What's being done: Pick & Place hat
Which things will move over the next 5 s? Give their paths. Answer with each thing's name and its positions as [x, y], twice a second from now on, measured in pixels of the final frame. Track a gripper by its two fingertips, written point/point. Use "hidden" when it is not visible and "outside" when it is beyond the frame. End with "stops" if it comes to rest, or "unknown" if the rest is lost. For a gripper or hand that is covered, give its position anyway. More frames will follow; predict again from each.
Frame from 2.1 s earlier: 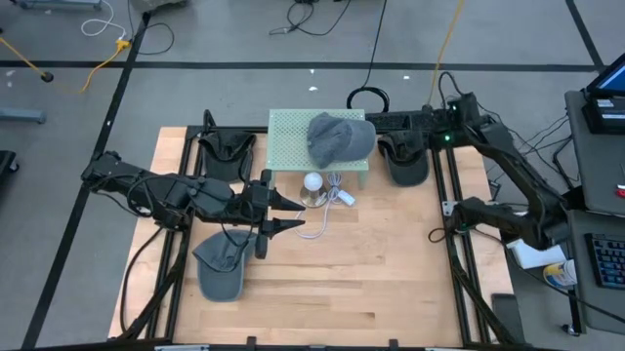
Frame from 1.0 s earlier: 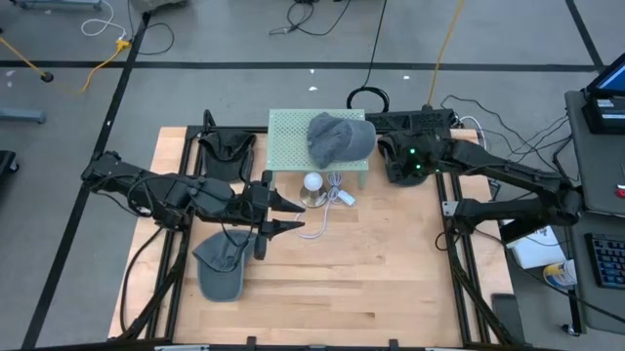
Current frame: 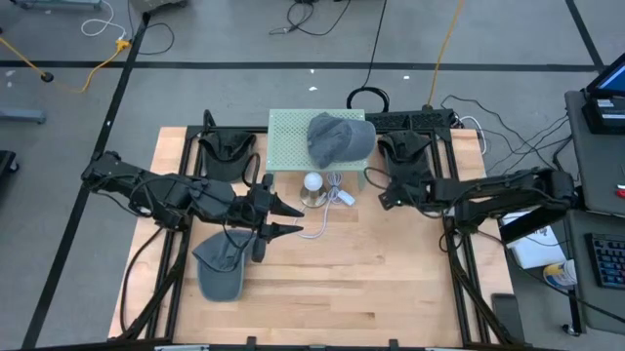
dark gray baseball cap: [404, 157] [404, 157] [404, 157] [404, 157] [404, 157] [404, 156] [401, 153] [401, 146] [415, 133] [431, 116] [426, 104]
robot's right gripper: [389, 184]/[399, 177] [389, 188]/[399, 181] [387, 188]/[397, 180] [387, 184]/[396, 176] [385, 180]/[393, 172] [387, 176]/[393, 171] [391, 172]/[392, 171] [394, 163]/[395, 163] [407, 149]/[408, 149] [417, 138]/[417, 137] [426, 132]/[426, 132]

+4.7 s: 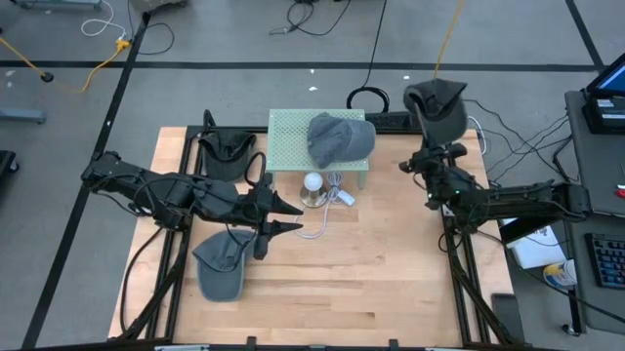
dark gray baseball cap: [436, 109] [419, 100] [401, 91] [374, 84] [362, 98] [361, 114] [363, 118] [355, 125] [339, 129] [308, 131] [281, 135]
robot's left gripper: [303, 213]/[303, 225] [303, 213]/[303, 225] [303, 216]/[302, 228] [304, 216]/[303, 229] [305, 215]/[303, 228] [308, 210]/[307, 223] [307, 192]/[306, 204] [302, 180]/[299, 191] [298, 181]/[288, 196] [292, 158]/[278, 180] [282, 164]/[262, 186]
robot's right gripper: [425, 132]/[425, 132] [422, 133]/[422, 132] [408, 125]/[409, 124] [393, 118]/[393, 118] [389, 129]/[389, 129] [394, 141]/[394, 141] [397, 148]/[397, 148] [398, 154]/[398, 154] [379, 154]/[378, 154] [361, 156]/[361, 155] [333, 158]/[332, 158]

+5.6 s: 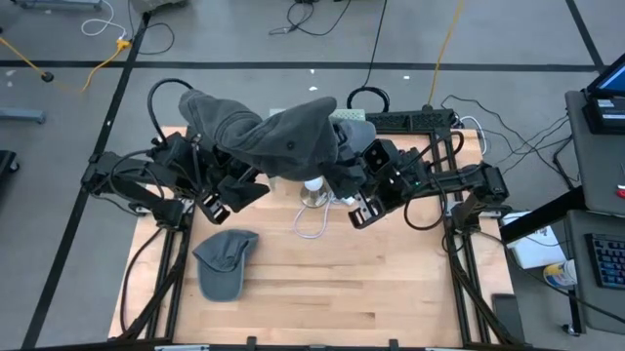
dark gray baseball cap: [268, 136] [263, 139] [276, 137] [296, 149] [301, 148] [321, 134] [341, 120] [324, 121] [321, 125] [320, 127] [312, 142]
robot's left gripper: [288, 168]/[268, 189] [280, 178]/[275, 183] [273, 189]/[272, 189] [281, 200]/[280, 200] [280, 200]/[279, 201] [278, 188]/[270, 193] [280, 157]/[269, 167] [279, 153]/[270, 162] [276, 161]/[275, 163] [270, 154]/[269, 155] [260, 159]/[260, 159]
robot's right gripper: [324, 162]/[324, 161] [317, 166]/[316, 164] [329, 194]/[311, 177] [327, 201]/[305, 186] [328, 197]/[316, 187] [338, 183]/[337, 182] [346, 159]/[346, 158] [328, 167]/[328, 167] [324, 170]/[323, 166] [335, 185]/[333, 177] [361, 206]/[358, 196]

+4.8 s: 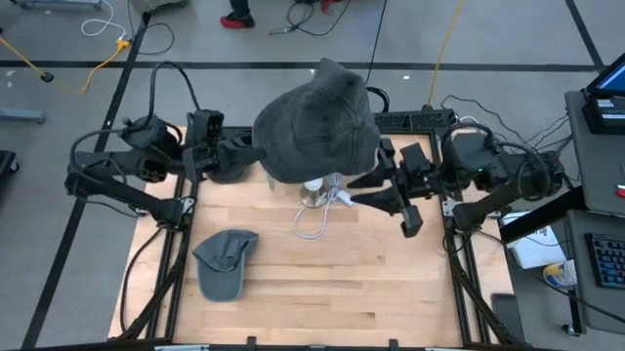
dark gray baseball cap: [317, 127] [304, 165] [298, 140] [290, 118] [278, 108] [270, 121] [283, 122] [296, 124] [306, 125] stops
robot's left gripper: [267, 154]/[266, 154] [254, 169]/[254, 169] [250, 152]/[249, 151] [243, 113]/[242, 113] [231, 110]/[231, 110] [214, 124]/[214, 124] [222, 133]/[222, 133] [240, 130]/[240, 130] [267, 135]/[267, 135] [269, 138]/[268, 138] [268, 146]/[267, 146]
robot's right gripper: [351, 198]/[348, 187] [369, 214]/[365, 204] [370, 215]/[366, 205] [370, 215]/[366, 205] [361, 182]/[361, 172] [333, 140]/[338, 133] [293, 140]/[295, 132] [296, 137]/[296, 126] [318, 132]/[317, 121] [329, 131]/[327, 120] [310, 132]/[310, 121]

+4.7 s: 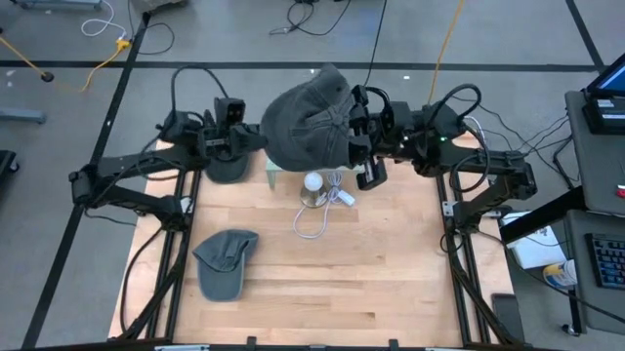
dark gray baseball cap: [311, 123] [303, 126] [292, 121] [292, 123] [299, 129] [297, 127] [288, 119] [281, 124] [282, 132] [285, 132] [289, 131]
robot's left gripper: [268, 140]/[268, 140] [269, 148]/[268, 148] [257, 144]/[256, 145] [254, 143]/[253, 143] [264, 142]/[263, 142] [263, 137]/[263, 137] [254, 127]/[254, 127] [252, 128]/[251, 128] [251, 132]/[251, 132] [262, 125]/[262, 125] [264, 131]/[264, 131]
robot's right gripper: [324, 133]/[322, 122] [298, 130]/[298, 120] [322, 119]/[323, 105] [342, 115]/[345, 103] [366, 136]/[367, 124] [367, 150]/[367, 137] [367, 150]/[367, 138] [365, 159]/[365, 146] stops

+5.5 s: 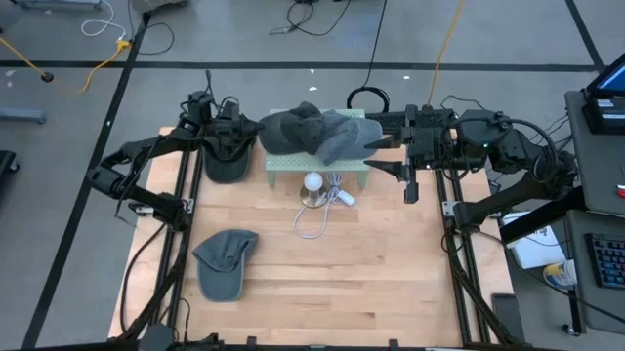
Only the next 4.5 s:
robot's left gripper: [265, 131]/[265, 127] [263, 135]/[264, 127] [253, 124]/[255, 118] [251, 114]/[254, 113] [264, 114]/[267, 115] [276, 129]/[278, 130] [287, 168]/[289, 166] [275, 203]/[280, 201] [249, 235]/[257, 232] [224, 282]/[235, 280]

